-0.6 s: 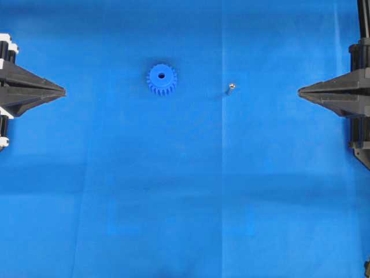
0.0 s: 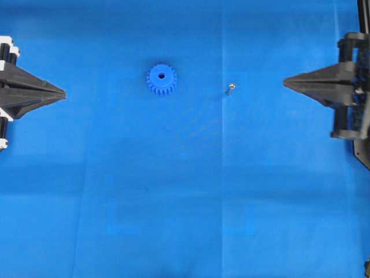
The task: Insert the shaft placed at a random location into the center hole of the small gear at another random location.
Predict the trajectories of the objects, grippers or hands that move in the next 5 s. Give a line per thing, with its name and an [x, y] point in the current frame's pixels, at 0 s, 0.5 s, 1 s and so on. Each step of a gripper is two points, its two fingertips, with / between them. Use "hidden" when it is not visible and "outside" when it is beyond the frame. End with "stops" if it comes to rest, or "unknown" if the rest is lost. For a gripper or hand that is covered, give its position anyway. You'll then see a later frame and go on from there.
small metal shaft: [231, 89] [231, 89] [231, 89] [231, 88] [231, 84] [222, 76] [199, 70] [164, 59] [159, 59] [161, 65] [160, 64]
robot's right gripper: [288, 86]/[288, 84] [246, 98]/[253, 67] [229, 100]/[239, 74] [231, 89]/[232, 84] [230, 87]/[231, 84] [233, 80]/[234, 76] [196, 71]/[197, 68] [159, 57]/[160, 54] [158, 60]/[159, 57] [158, 65]/[160, 62] [156, 65]/[157, 62]

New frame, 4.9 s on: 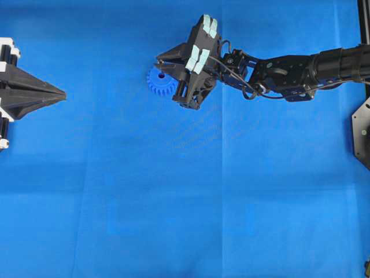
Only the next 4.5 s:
small metal shaft: [160, 64] [160, 67] [161, 69] [161, 72] [162, 74] stops
robot's right gripper: [158, 65]/[159, 62] [152, 58]/[153, 54] [156, 67]/[157, 64] [159, 74]/[160, 71] [160, 77]/[162, 74] [161, 77]/[162, 75] [155, 90]/[168, 63] [157, 81]/[170, 52] [169, 81]/[181, 50] [169, 84]/[181, 52]

